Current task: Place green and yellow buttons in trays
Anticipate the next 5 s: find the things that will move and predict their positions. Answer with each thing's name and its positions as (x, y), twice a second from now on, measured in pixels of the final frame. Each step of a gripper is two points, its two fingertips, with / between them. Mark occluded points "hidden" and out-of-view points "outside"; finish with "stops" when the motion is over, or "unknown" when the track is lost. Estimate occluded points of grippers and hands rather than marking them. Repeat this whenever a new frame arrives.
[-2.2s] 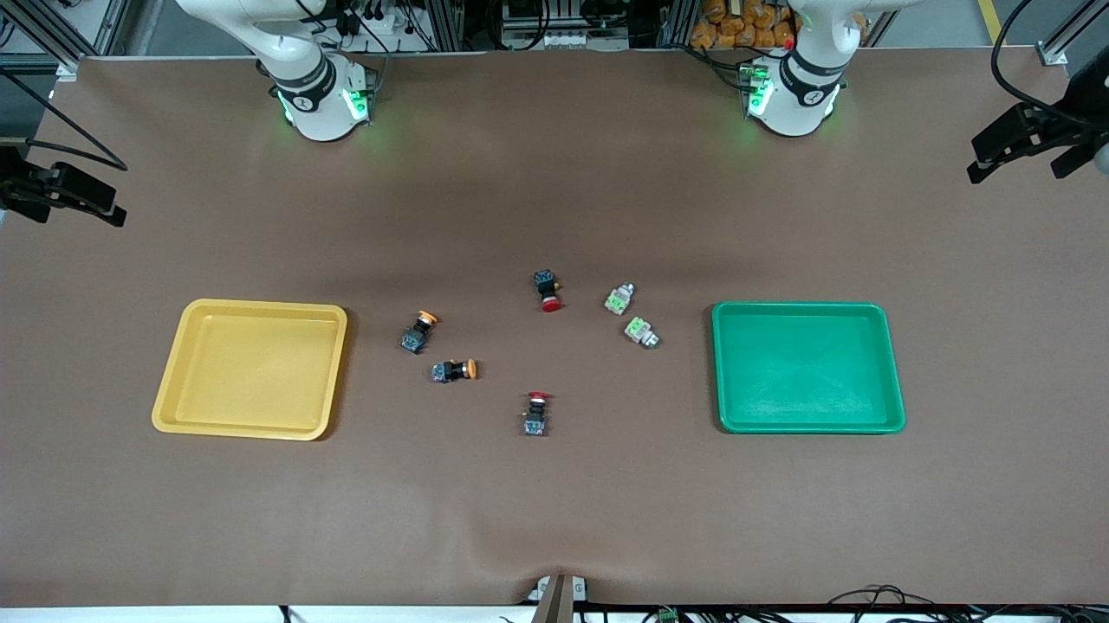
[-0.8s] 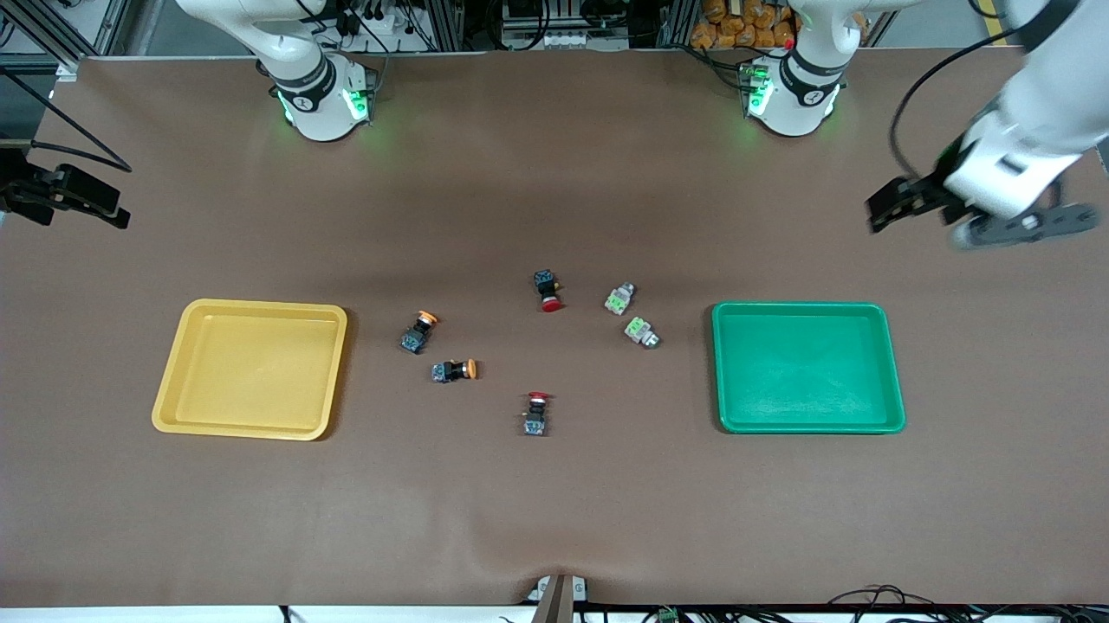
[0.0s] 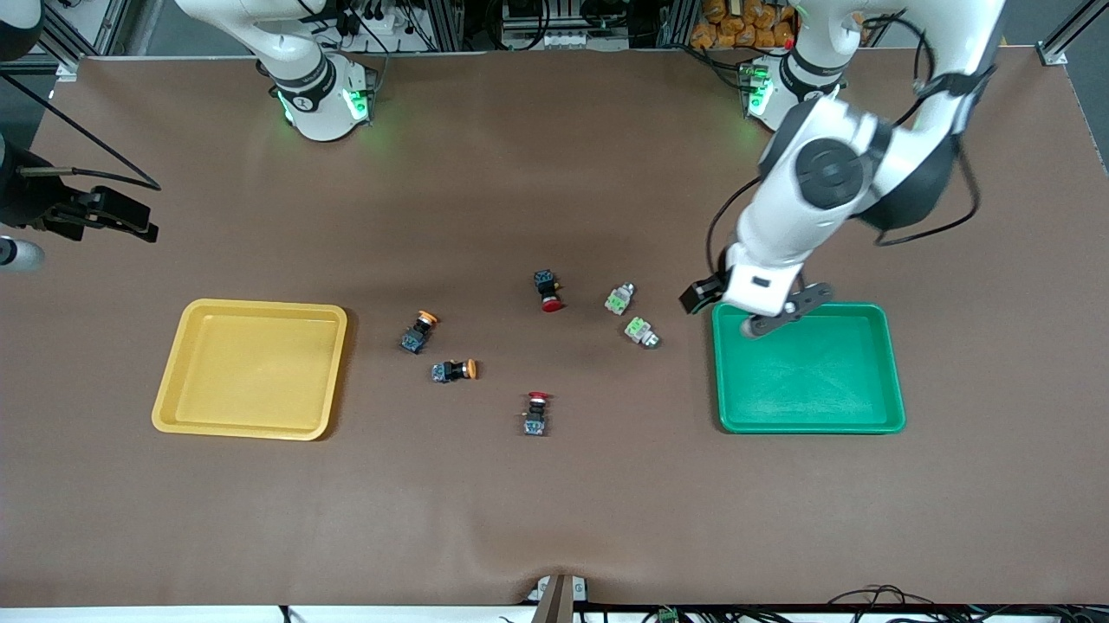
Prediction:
green and white button: (641, 332) (641, 332) (641, 332) (641, 332) (662, 342) (709, 362) (779, 372) stops
robot's left gripper: (692, 311)/(738, 287) (638, 332)/(672, 300) (627, 337)/(653, 303) (628, 339)/(648, 307) (639, 340)/(650, 325) (710, 366)/(724, 353) (781, 376)/(796, 364) (775, 378)/(801, 357) (706, 352)/(742, 324) (631, 318)/(656, 282) (621, 317)/(643, 281)
robot's right gripper: (86, 235)/(154, 235) (139, 252)/(202, 252) (171, 254)/(229, 254) (183, 251)/(241, 263) (204, 276)/(257, 294) (232, 278)/(278, 298) (252, 288)/(295, 309) (318, 302)/(360, 323) (354, 314)/(397, 330) (374, 331)/(416, 343) (380, 341)/(420, 352)

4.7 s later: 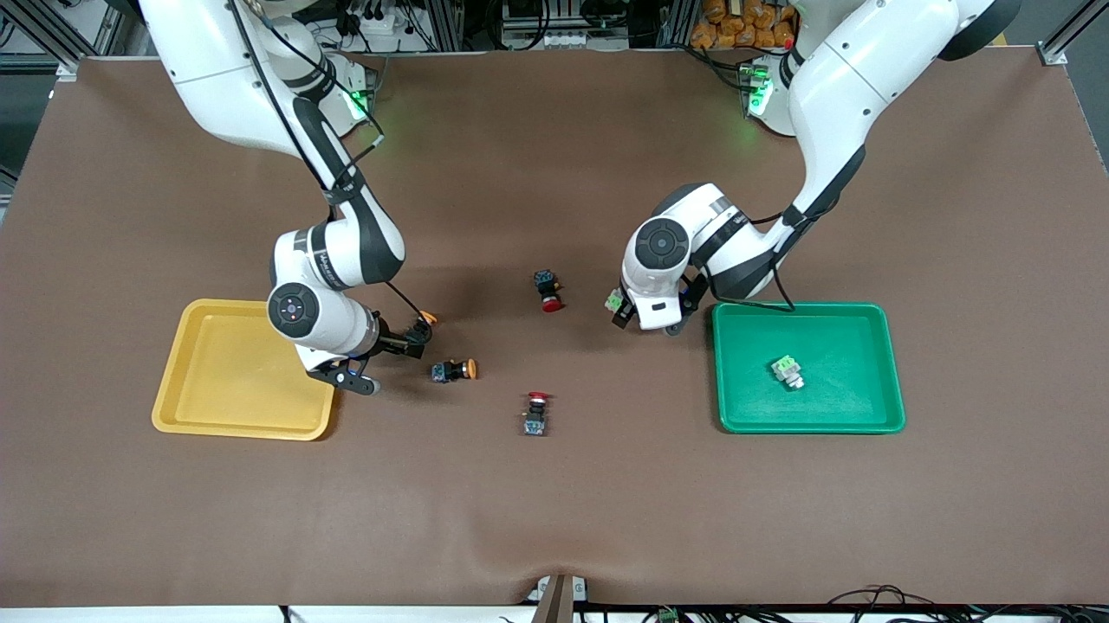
green and white button: (619, 299) (619, 299) (619, 299) (619, 299) (624, 306) (693, 348) (782, 374) (854, 371) (849, 369) (841, 373) (840, 374)
yellow-capped black button: (418, 332) (418, 332) (415, 330) (402, 325) (336, 341) (246, 354) (258, 381) (234, 411) stops
robot's left gripper: (626, 316)/(649, 279) (620, 316)/(642, 281) (615, 316)/(637, 282) (614, 313)/(631, 286) (622, 323)/(636, 299) (694, 367)/(712, 341) (781, 391)/(801, 367) (854, 386)/(876, 363) (845, 382)/(866, 360) (839, 387)/(873, 357) (840, 369)/(887, 341)
robot's right gripper: (374, 338)/(415, 350) (383, 337)/(423, 348) (397, 333)/(428, 342) (400, 331)/(419, 335) (328, 349)/(348, 348) (237, 368)/(257, 362) (188, 369)/(226, 354) (221, 371)/(269, 346) (351, 381)/(392, 349) (395, 394)/(425, 354) (423, 414)/(430, 367)

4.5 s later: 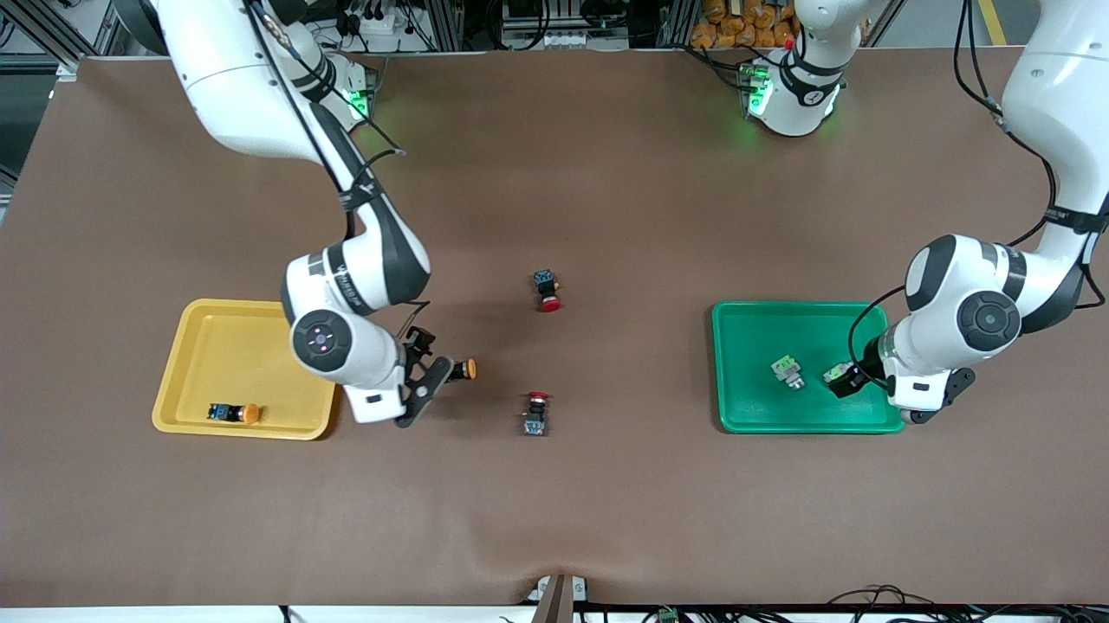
yellow-capped black button: (454, 370) hidden hidden hidden hidden (307, 373) (301, 366) stops
robot's left gripper: (838, 387)/(873, 357) (842, 366)/(890, 339) (876, 340)/(941, 327) (889, 333)/(960, 327) (910, 316)/(981, 317) (939, 276)/(1012, 276) (929, 233)/(1004, 233) (921, 216)/(996, 217) (932, 215)/(1008, 215) (951, 217)/(1026, 214) (964, 217)/(1040, 212)
robot's right gripper: (398, 395)/(427, 354) (426, 414)/(432, 368) (447, 400)/(448, 354) (453, 391)/(454, 360) (407, 396)/(410, 374) (303, 383)/(309, 361) (256, 373)/(265, 333) (229, 359)/(249, 305) (179, 316)/(219, 270) (98, 285)/(153, 258) (88, 224)/(152, 221)

